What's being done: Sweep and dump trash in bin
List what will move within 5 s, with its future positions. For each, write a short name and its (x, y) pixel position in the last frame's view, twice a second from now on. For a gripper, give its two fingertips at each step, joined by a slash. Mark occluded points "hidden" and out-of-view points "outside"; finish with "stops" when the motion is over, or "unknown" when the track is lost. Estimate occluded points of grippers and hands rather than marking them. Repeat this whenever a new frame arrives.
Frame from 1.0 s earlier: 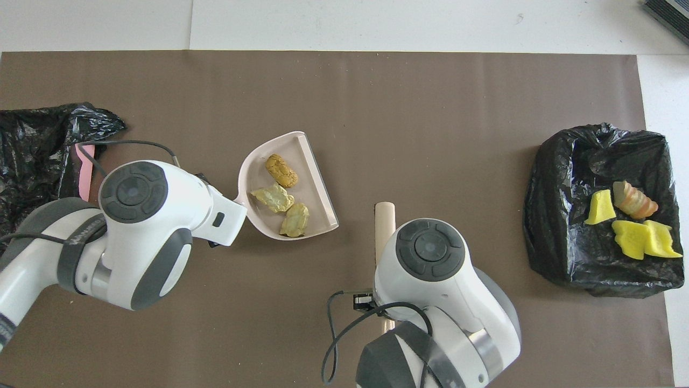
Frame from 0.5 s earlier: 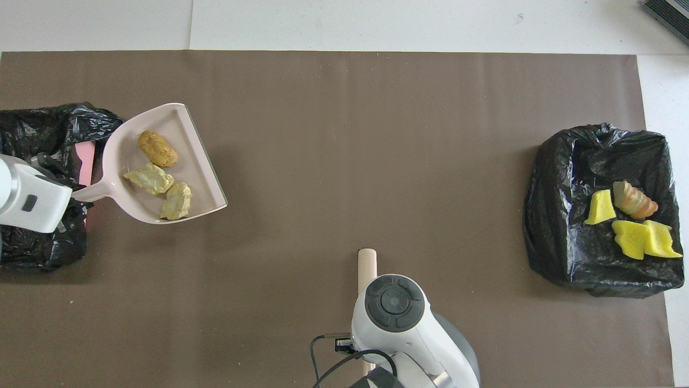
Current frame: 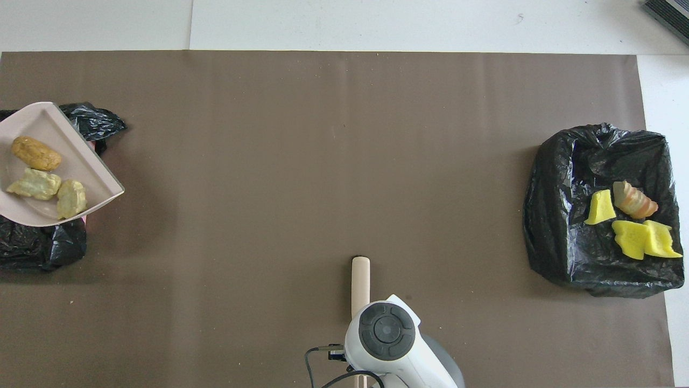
beige dustpan: (48, 167) (17, 206) hidden hidden hidden (41, 163) (152, 147) (254, 138) (318, 139) (340, 135) (346, 145)
golden oval food piece: (36, 153) hidden hidden (2, 195) (2, 195) hidden hidden (2, 195) stops
rounded yellowish pastry piece: (71, 198) hidden hidden (23, 240) stops
robot's left gripper: outside outside outside outside outside outside (110, 197)/(97, 188) (247, 189)/(233, 186) (321, 190)/(307, 189) (341, 185)/(327, 184) (351, 189)/(338, 189)
robot's right gripper: (367, 356)/(356, 356) (374, 353)/(346, 353) (396, 292)/(352, 288) (456, 231)/(408, 226) (532, 211)/(475, 202) (587, 202)/(525, 190) (679, 196)/(614, 188) outside/(636, 197) (664, 226)/(602, 225) (675, 214)/(613, 211) (679, 209)/(617, 204)

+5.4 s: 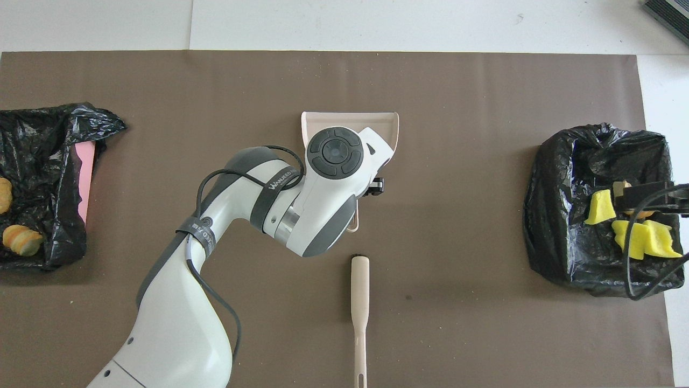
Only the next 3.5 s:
robot's left gripper: (362, 189)/(334, 189) (340, 172)/(297, 172) (217, 158)/(166, 155) (114, 169)/(57, 164) (40, 204)/outside (39, 202)/outside (34, 202)/outside (41, 201)/outside

